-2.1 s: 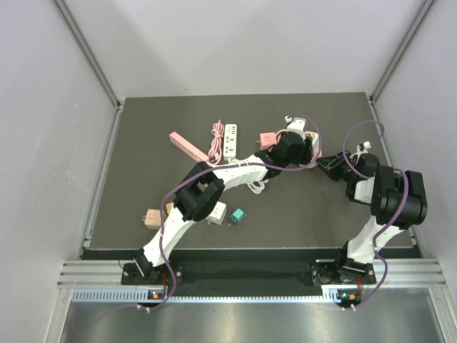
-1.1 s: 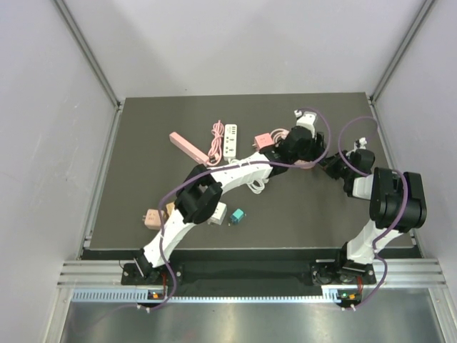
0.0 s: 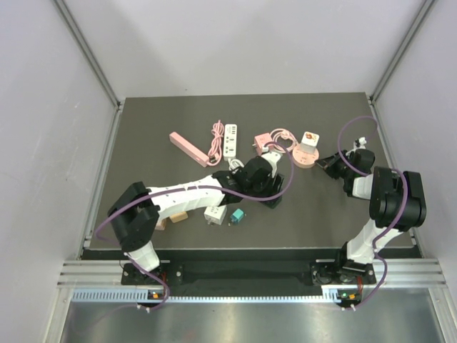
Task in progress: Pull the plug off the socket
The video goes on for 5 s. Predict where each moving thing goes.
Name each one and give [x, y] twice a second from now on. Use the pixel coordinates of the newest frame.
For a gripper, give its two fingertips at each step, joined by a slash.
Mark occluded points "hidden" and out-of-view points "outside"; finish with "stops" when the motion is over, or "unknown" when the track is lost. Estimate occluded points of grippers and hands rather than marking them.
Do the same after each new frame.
dark green cube adapter: [271, 199] [264, 207] [256, 213] [260, 208] stops
robot's left gripper: [264, 191]/[278, 198] [257, 201]/[271, 207] [249, 207]/[263, 212] [250, 186]/[269, 194] [293, 149]/[293, 149] [299, 149]/[299, 149] [299, 158]/[299, 158] [301, 155]/[301, 155] stops
robot's right gripper: [316, 161]/[316, 161] [316, 160]/[316, 160] [316, 160]/[316, 160] [315, 160]/[316, 160] [313, 160]/[320, 166] [319, 133]/[339, 143] [304, 134]/[325, 142] [302, 138]/[316, 143] stops

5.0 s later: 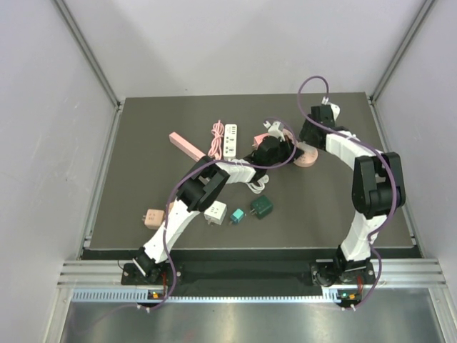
robot's left gripper: [301, 153]/[301, 153] [301, 153]/[301, 153] [302, 153]/[302, 153] [302, 153]/[302, 153] [303, 153]/[303, 153] [302, 153]/[302, 153] [302, 152]/[302, 152] [302, 152]/[302, 152] [303, 154]/[303, 154] [294, 161]/[302, 162] [282, 153]/[292, 152]

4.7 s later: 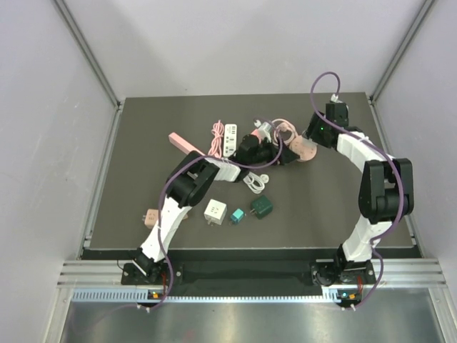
white cube plug with picture: [311, 139] [307, 140] [304, 141] [308, 136] [316, 140] [304, 169] [290, 191] [286, 198] [287, 205] [288, 213] [289, 215]
robot's left gripper: [287, 156]/[298, 156] [285, 153]/[294, 152] [289, 154]/[293, 153] [291, 154]/[296, 153] [287, 150]/[301, 148] [278, 146]/[293, 147] [251, 158]/[266, 158] [224, 173]/[237, 173] [216, 189]/[230, 188] [211, 202]/[225, 201] [206, 217]/[217, 217]
robot's right gripper: [305, 135]/[316, 140] [302, 140]/[313, 145] [298, 138]/[309, 143] [304, 136]/[315, 140] [313, 139]/[325, 144] [307, 172]/[319, 175] [288, 190]/[301, 190] [277, 200]/[290, 200] [277, 201]/[300, 202] [264, 180]/[288, 181] [269, 206]/[287, 206]

